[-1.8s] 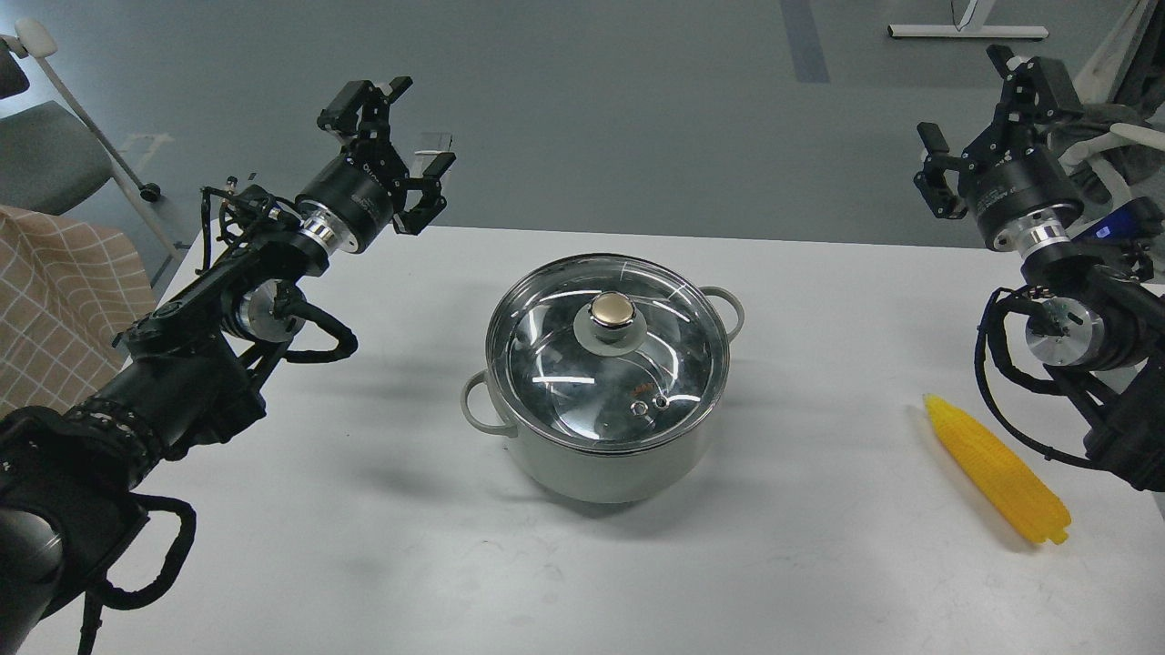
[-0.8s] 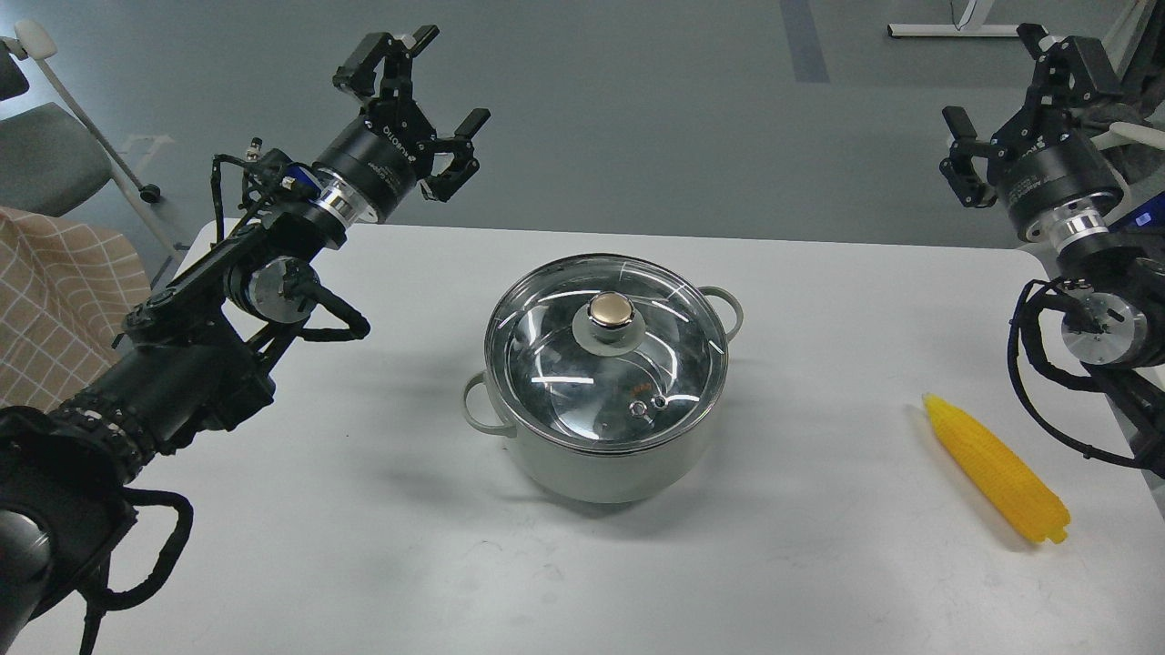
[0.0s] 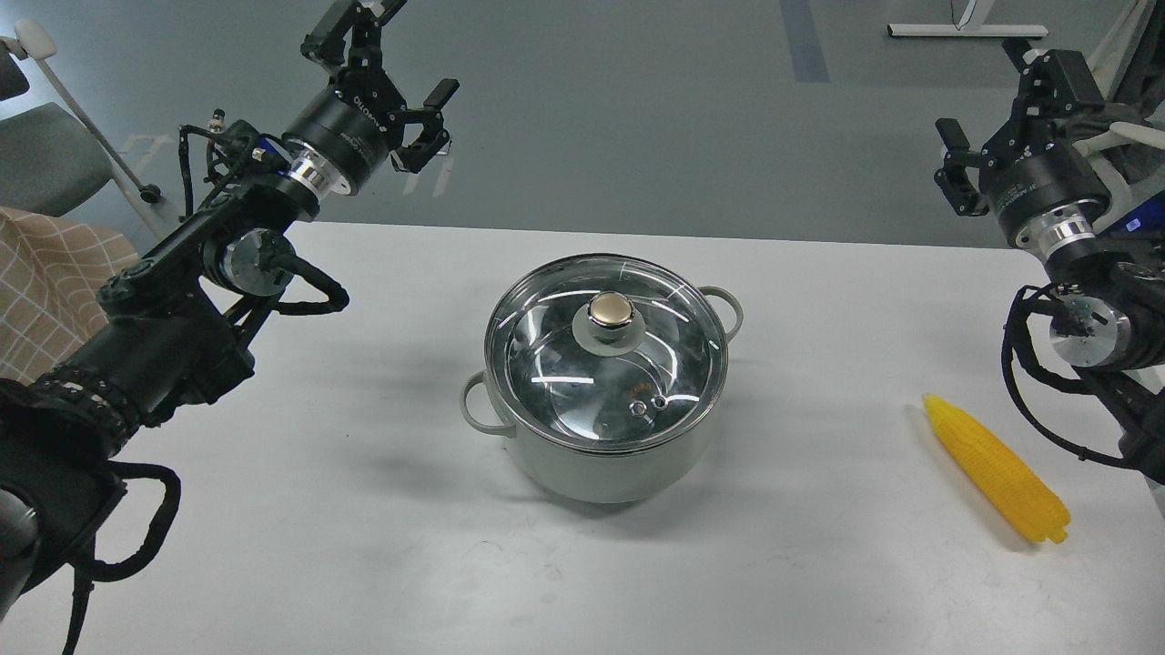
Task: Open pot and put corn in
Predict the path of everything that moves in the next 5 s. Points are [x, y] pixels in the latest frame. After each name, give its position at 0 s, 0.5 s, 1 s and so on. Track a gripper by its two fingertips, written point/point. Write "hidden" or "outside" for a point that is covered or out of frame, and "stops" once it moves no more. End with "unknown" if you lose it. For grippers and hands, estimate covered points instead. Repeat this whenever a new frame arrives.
glass pot lid with brass knob: [608, 349] [608, 349] [608, 349] [608, 349] [608, 349] [608, 349] [608, 349] [608, 349] [618, 348] [569, 268] [410, 250]
robot's left gripper: outside/[451, 78] outside/[442, 74] outside/[486, 30] [611, 112]/[572, 93] [644, 286]/[608, 207] [635, 319]/[597, 254] [631, 330]/[600, 280] [634, 333]/[605, 288] [626, 315]/[622, 309] [632, 234]/[632, 234] [402, 195]/[402, 195]
robot's right gripper: [1015, 44]/[947, 117] [1019, 41]/[952, 115] [1040, 50]/[974, 124] [1073, 76]/[1008, 149] [1073, 101]/[1011, 172] [1072, 114]/[1010, 184] stops

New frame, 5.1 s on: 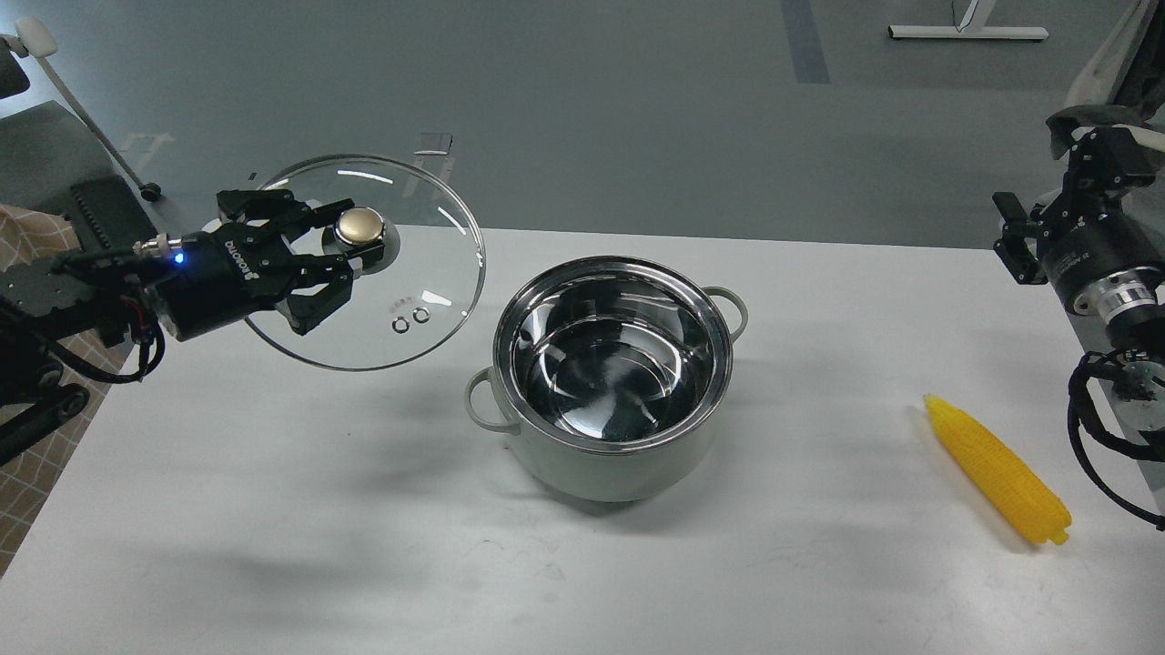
glass pot lid with brass knob: [360, 262] [264, 331] [296, 400] stops
yellow corn cob: [997, 469] [997, 469] [997, 469] [997, 469] [997, 469] [997, 469] [997, 469] [997, 469] [997, 469] [989, 473] [1008, 327]
robot's left gripper: [371, 228]/[371, 228] [255, 287]/[255, 287] [290, 361]/[290, 361] [307, 374]/[289, 367] [314, 381]/[262, 362] [266, 247]/[214, 239] [185, 12]/[215, 80] outside/[230, 77] stops
robot's right gripper: [1067, 122]/[1006, 191] [1061, 130]/[1002, 198] [1064, 132]/[1005, 200] [1064, 131]/[1005, 200] [1066, 131]/[1006, 199] [1059, 121]/[1010, 191] [979, 248]/[1009, 282] [992, 434]/[1053, 417] [980, 471]/[1036, 448] [978, 482]/[978, 482] [995, 350]/[995, 350]

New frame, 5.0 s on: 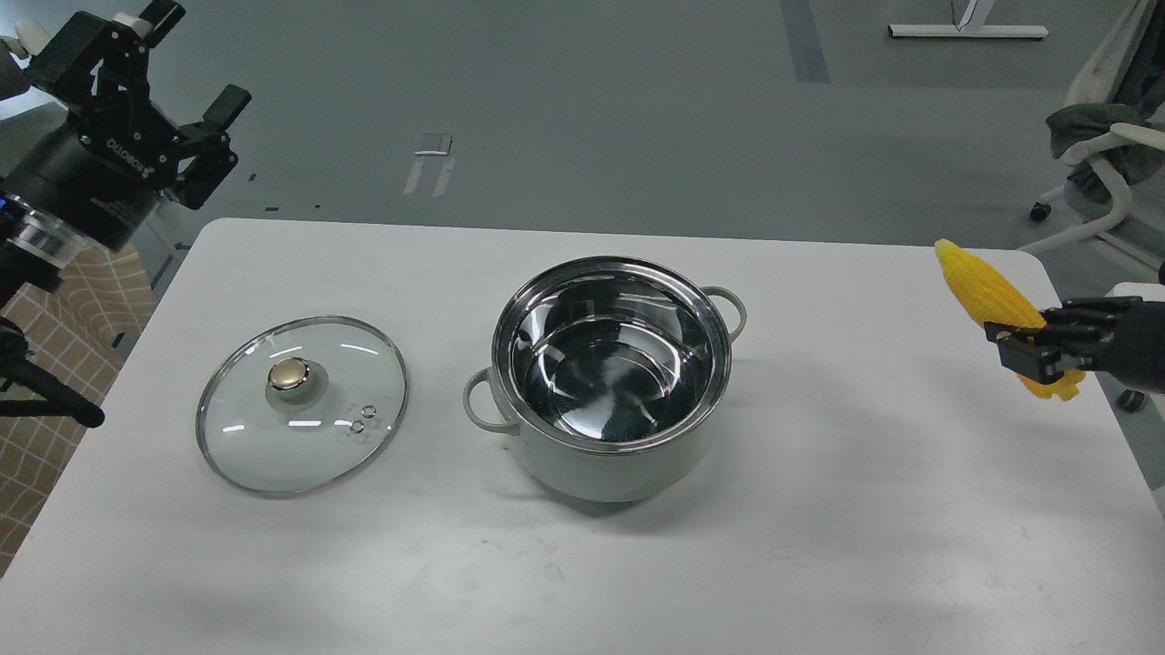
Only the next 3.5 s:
yellow corn cob: [1008, 320] [816, 243] [675, 280] [625, 326] [619, 357] [619, 369] stops
robot's left gripper: [166, 3]/[234, 84] [169, 5]/[236, 85] [181, 11]/[249, 90] [181, 12]/[250, 91] [185, 13]/[255, 94] [185, 14]/[258, 97] [270, 35]/[329, 113] [376, 64]/[429, 134]
robot's right gripper: [995, 343]/[995, 343] [820, 207]/[820, 207] [665, 295]/[665, 295] [617, 355]/[632, 328] [617, 367]/[643, 321] [625, 251]/[675, 213] [807, 63]/[830, 110] [930, 46]/[882, 120]

